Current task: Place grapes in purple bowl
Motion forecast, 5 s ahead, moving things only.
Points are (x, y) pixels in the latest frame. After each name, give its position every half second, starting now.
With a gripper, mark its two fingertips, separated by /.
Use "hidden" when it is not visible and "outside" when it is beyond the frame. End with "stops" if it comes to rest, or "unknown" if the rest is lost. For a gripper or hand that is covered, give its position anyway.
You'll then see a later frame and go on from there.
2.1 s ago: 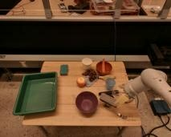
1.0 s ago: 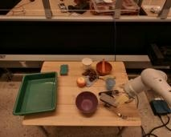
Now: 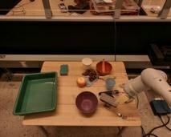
robot's right gripper: (119, 87)/(116, 103) (113, 74)/(112, 90) (102, 64)/(103, 81) (102, 64)/(103, 81) (104, 64)/(104, 81) (115, 62)/(107, 75) (117, 62)/(107, 73) (118, 63)/(101, 64) (115, 60)/(99, 58) (111, 61)/(95, 60) (104, 67)/(89, 66)

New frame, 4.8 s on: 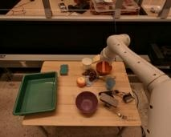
bunch of dark red grapes: (91, 74) (91, 74) (91, 74) (91, 74) (90, 75) (90, 75) (89, 75) (90, 74) (90, 73) (86, 80) (86, 89)
robot's right gripper: (108, 64)/(92, 63) (99, 72)/(85, 71) (100, 77)/(85, 75) (102, 76)/(88, 75) (100, 73)/(86, 73) (97, 73)/(85, 73) (91, 74)/(88, 74) (91, 74)/(90, 74) (91, 68)/(90, 68) (88, 75)/(86, 75) (86, 86)/(85, 87)

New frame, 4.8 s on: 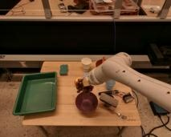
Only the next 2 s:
bunch of dark red grapes: (84, 86) (88, 93) (91, 98) (91, 101) (89, 102)
robot's right gripper: (87, 82)/(86, 83) (86, 89)/(85, 89) (95, 93)/(89, 95) (97, 94)/(84, 98) (94, 94)/(81, 98)

